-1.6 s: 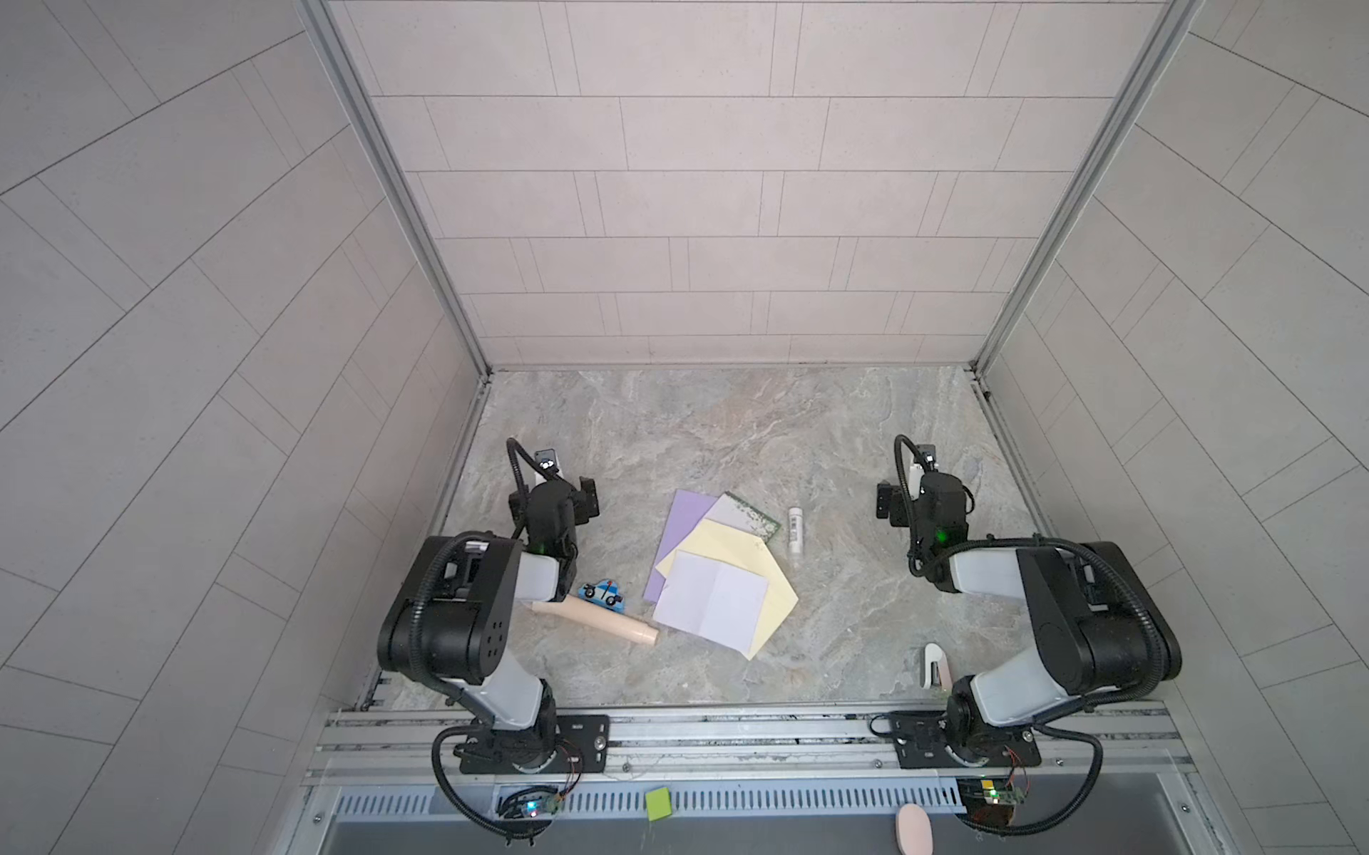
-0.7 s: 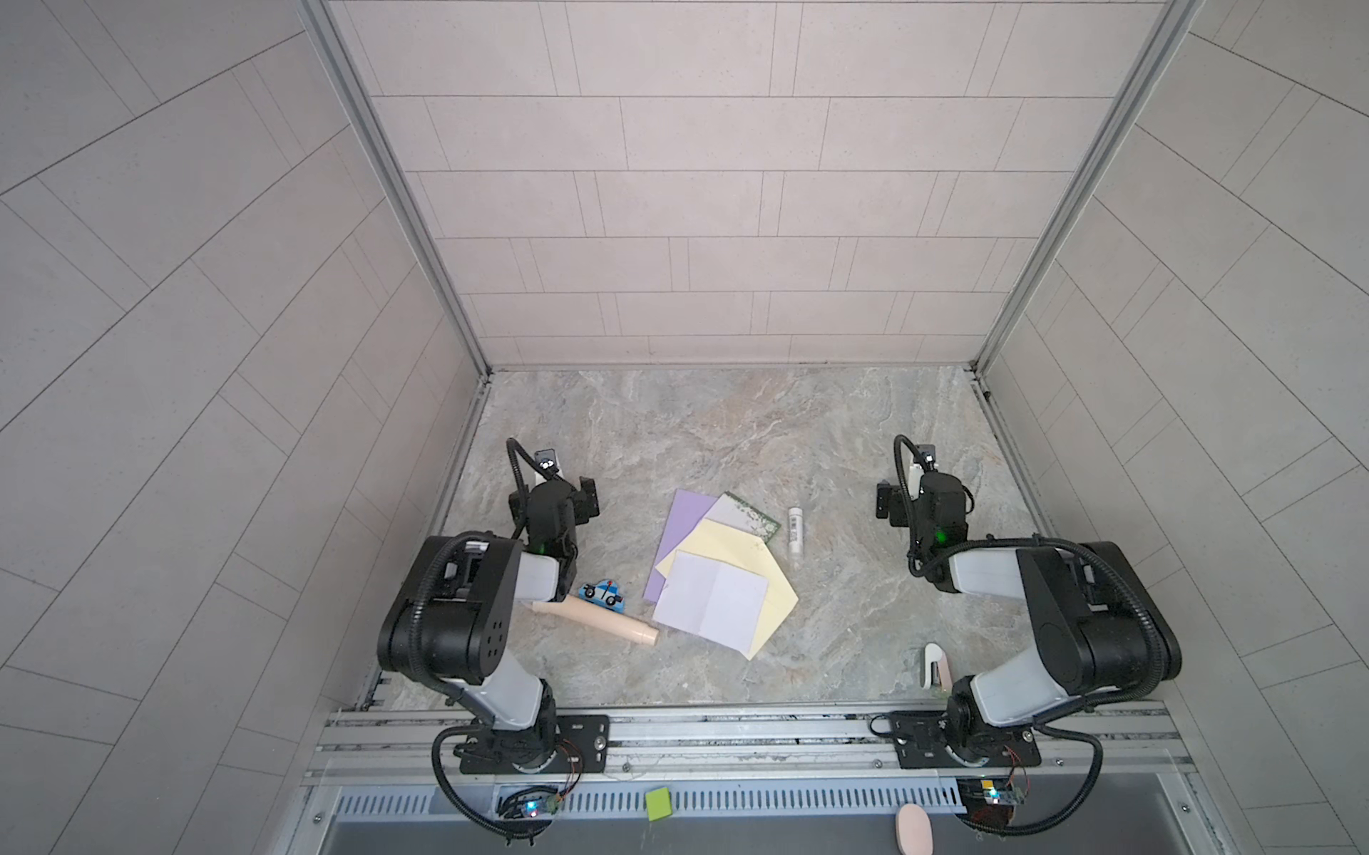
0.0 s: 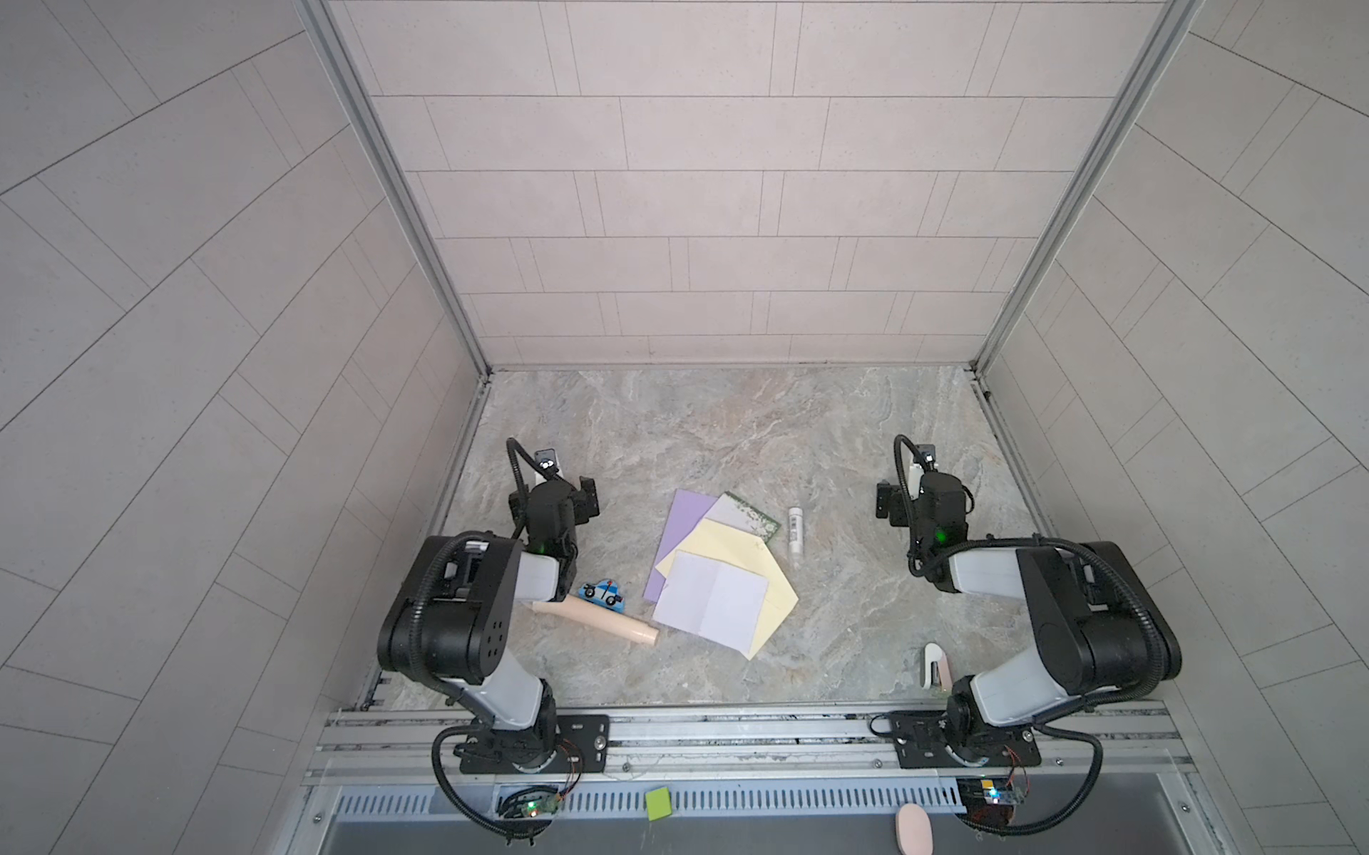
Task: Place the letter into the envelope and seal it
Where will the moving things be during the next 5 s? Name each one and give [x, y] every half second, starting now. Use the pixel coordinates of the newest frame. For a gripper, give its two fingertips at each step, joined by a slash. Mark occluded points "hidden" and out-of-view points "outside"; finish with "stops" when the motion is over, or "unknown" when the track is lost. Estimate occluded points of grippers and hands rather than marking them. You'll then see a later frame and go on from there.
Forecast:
white folded letter: [710, 603] [710, 603] [710, 603] [709, 601] [708, 587] [719, 558] stops
pale yellow envelope: [729, 584] [729, 584] [729, 584] [729, 582] [731, 569] [736, 547] stops
left gripper: [520, 496]/[590, 485] [576, 517]/[626, 504] [631, 537]/[661, 522] [677, 553]/[690, 536] [682, 549]/[694, 534] [692, 554]/[703, 537] [708, 579]/[721, 560] stops
right gripper: [883, 492]/[954, 496] [836, 509]/[885, 516] [789, 527]/[815, 536] [751, 540]/[759, 550] [755, 531]/[762, 540] [757, 506]/[764, 516] [725, 500]/[734, 511] [724, 514]/[732, 528] [721, 526]/[727, 537] stops

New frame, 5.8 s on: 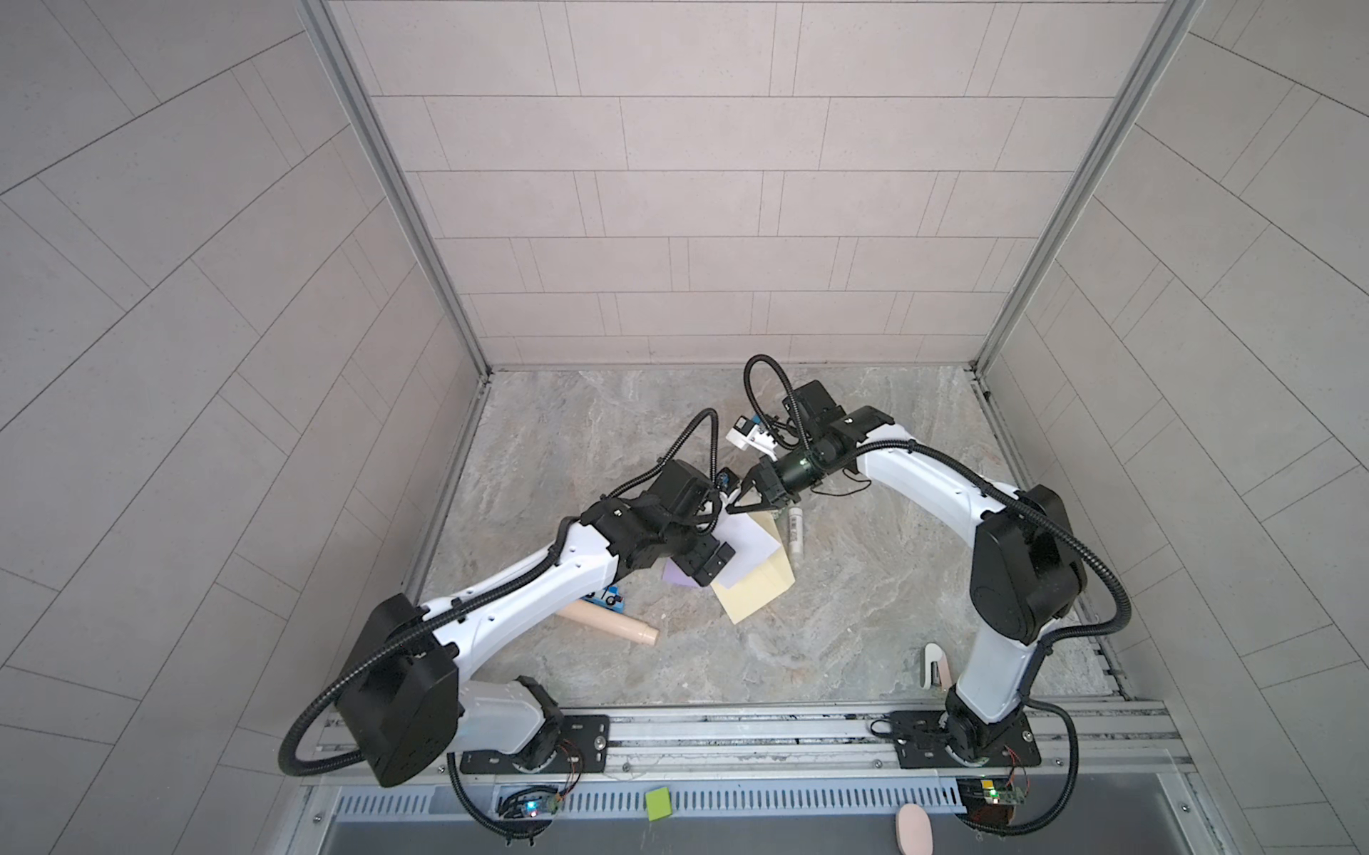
white folded letter: [732, 547] [735, 540] [740, 513] [753, 438] [762, 427] [767, 427] [759, 448] [760, 489] [765, 522] [764, 533] [761, 537]
left gripper: [712, 573]/[729, 551] [714, 563]/[727, 546] [718, 542]/[729, 527] [746, 465]/[748, 455] [760, 451]/[760, 443] [762, 453]/[762, 444] [737, 479]/[737, 471] [717, 537]/[717, 525] [710, 572]/[710, 560] stops
right gripper: [727, 504]/[732, 511] [735, 499]/[741, 509] [743, 468]/[750, 477] [759, 442]/[760, 450] [771, 431]/[771, 439] [776, 435]/[776, 444] [766, 454]/[768, 462] [765, 491]/[769, 500] [771, 521]/[775, 530] [765, 535]/[770, 543] [753, 546]/[759, 553]

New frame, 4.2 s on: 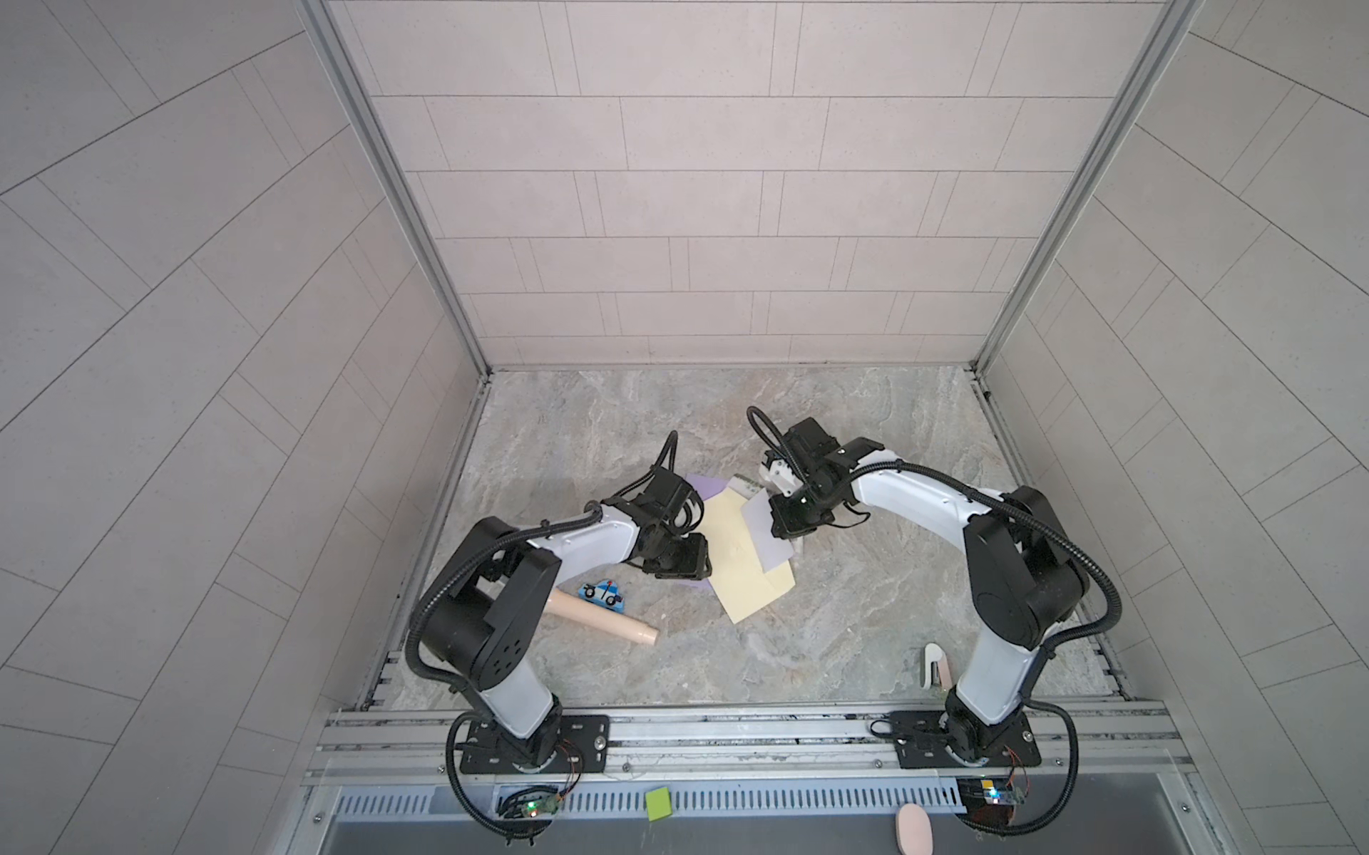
white glue stick: [796, 530] [797, 530] [798, 530] [807, 531] [818, 532] [823, 532] [826, 532] [826, 532] [826, 532] [824, 532] [821, 521]
left gripper: [708, 575]/[708, 564] [710, 572]/[710, 562] [712, 569]/[712, 560] [713, 564]/[713, 555] [714, 559]/[714, 550] [717, 556]/[717, 547] [719, 554]/[719, 545] [719, 554]/[719, 545] [717, 551]/[719, 543] [730, 532]/[738, 521] [765, 534]/[779, 518]
right gripper: [772, 528]/[776, 537] [760, 539]/[765, 547] [748, 550]/[754, 557] [739, 545]/[748, 551] [731, 538]/[743, 544] [733, 534]/[745, 539] [734, 533]/[746, 537] [731, 534]/[743, 539] [753, 500]/[766, 508] [809, 510]/[833, 514] [815, 508]/[831, 513]

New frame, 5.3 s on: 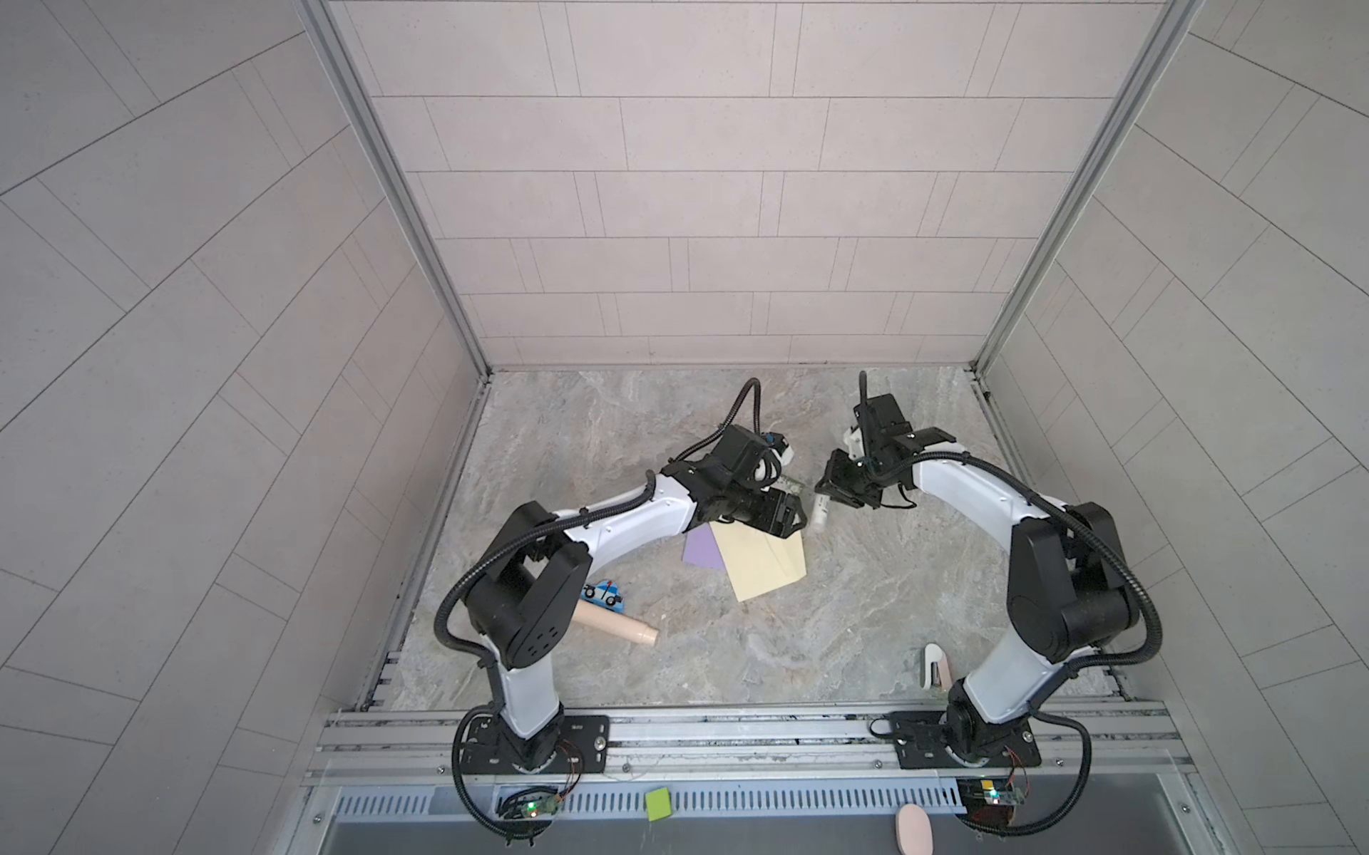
white glue stick: [821, 509] [806, 483] [798, 485] [787, 502] [784, 506] [791, 502] [800, 497] [804, 496] [814, 490] [826, 489] [826, 500]
left gripper: [789, 537]/[806, 519] [791, 522]/[811, 509] [774, 532]/[791, 517] [766, 543]/[779, 532] [771, 541]/[784, 532] [771, 537]/[785, 526] [776, 530]/[791, 518] [784, 524]/[797, 515] [766, 529]/[777, 519] [697, 519]/[706, 511] [665, 541]/[678, 541]
right gripper: [817, 489]/[830, 498] [800, 468]/[815, 481] [796, 468]/[811, 485] [787, 489]/[800, 502] [780, 495]/[795, 506] [790, 490]/[803, 500] [799, 484]/[812, 496] [801, 483]/[816, 496] [815, 476]/[830, 490] [826, 475]/[841, 487] [826, 485]/[841, 498]

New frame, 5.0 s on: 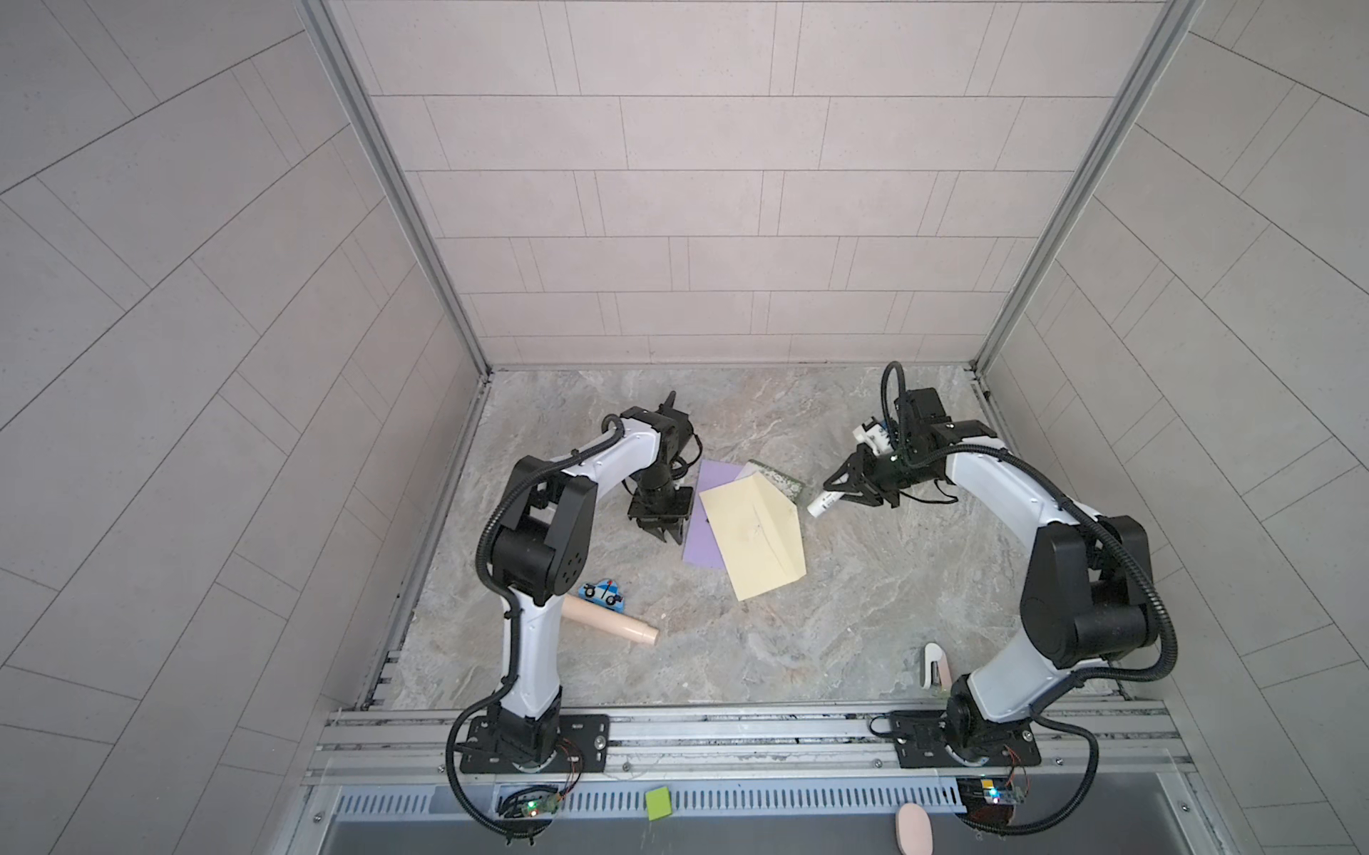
white glue stick: [826, 500] [826, 500] [824, 500] [787, 498] [779, 483] [781, 483] [781, 481] [782, 480] [784, 476] [800, 475] [789, 464]
left gripper: [665, 541]/[678, 541] [644, 537]/[665, 541] [650, 517]/[676, 522] [751, 526]/[766, 515] [766, 517]/[781, 509] [764, 515]/[776, 507] [764, 515]/[775, 507] [765, 515]/[776, 507] [767, 515]/[778, 507] [794, 500]/[798, 487] [785, 475]/[794, 464]
right gripper: [826, 485]/[841, 498] [826, 485]/[841, 498] [824, 485]/[839, 498] [783, 483]/[798, 494] [772, 472]/[787, 485] [775, 470]/[790, 482] [778, 467]/[791, 478] [779, 465]/[793, 475] [780, 460]/[795, 472] [800, 464]/[811, 477] [787, 451]/[802, 468]

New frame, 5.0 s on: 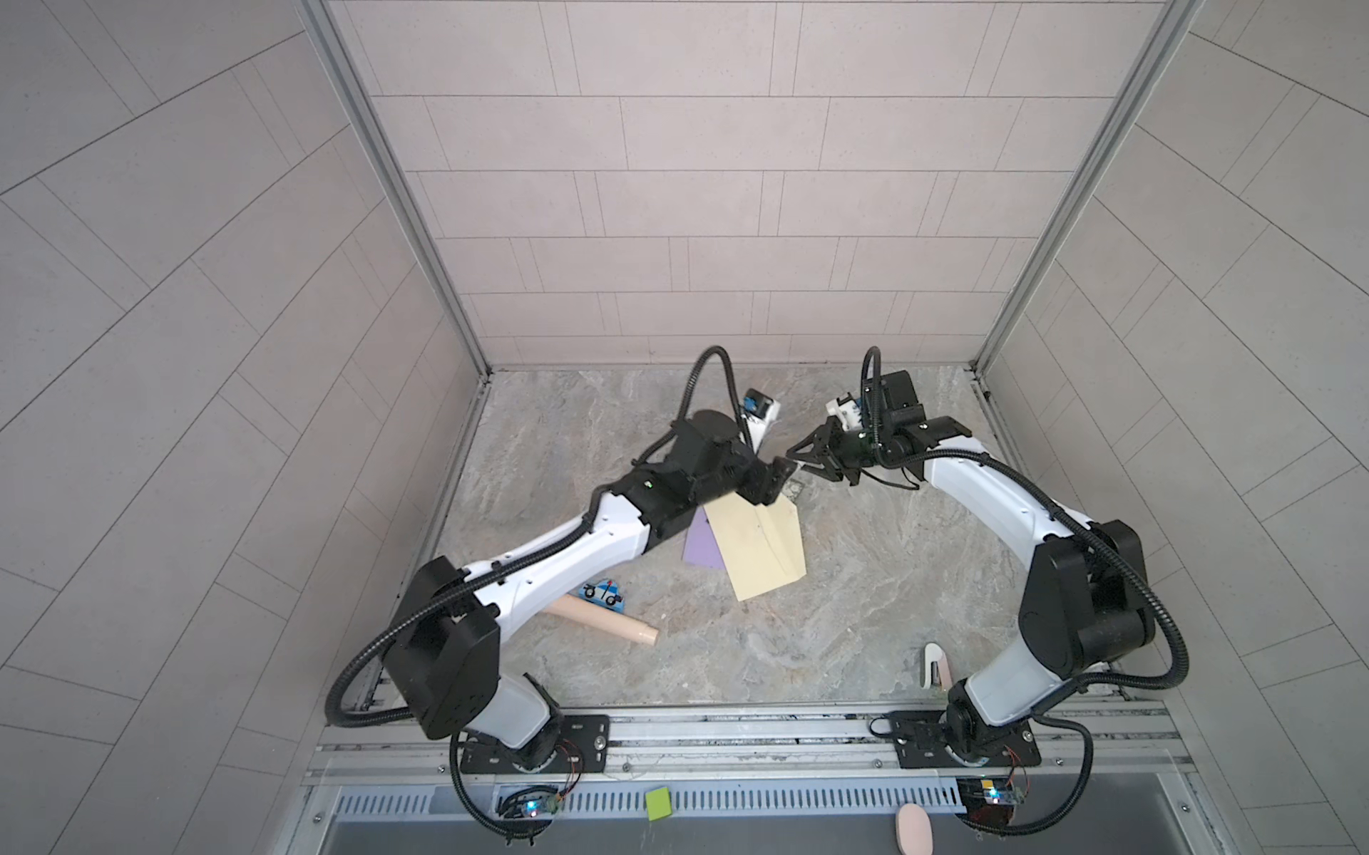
white glue stick: [789, 464] [790, 462] [791, 460] [806, 465] [813, 461] [809, 456] [810, 462] [818, 467] [805, 447] [807, 450] [811, 457]
left gripper: [785, 475]/[794, 464] [787, 476]/[795, 466] [789, 477]/[796, 468] [802, 486]/[802, 474] [809, 480]/[813, 472] [809, 474]/[811, 465] [807, 481]/[809, 471] [813, 485]/[814, 474] [801, 466]/[805, 457] [808, 466]/[809, 457] [809, 475]/[809, 465]
right gripper: [787, 451]/[802, 468] [787, 446]/[802, 461] [787, 440]/[802, 453] [804, 452]/[815, 468] [805, 426]/[823, 447] [808, 433]/[822, 447] [809, 442]/[823, 455] [817, 451]/[829, 468] [821, 417]/[834, 437] [811, 429]/[825, 444] [808, 443]/[823, 456]

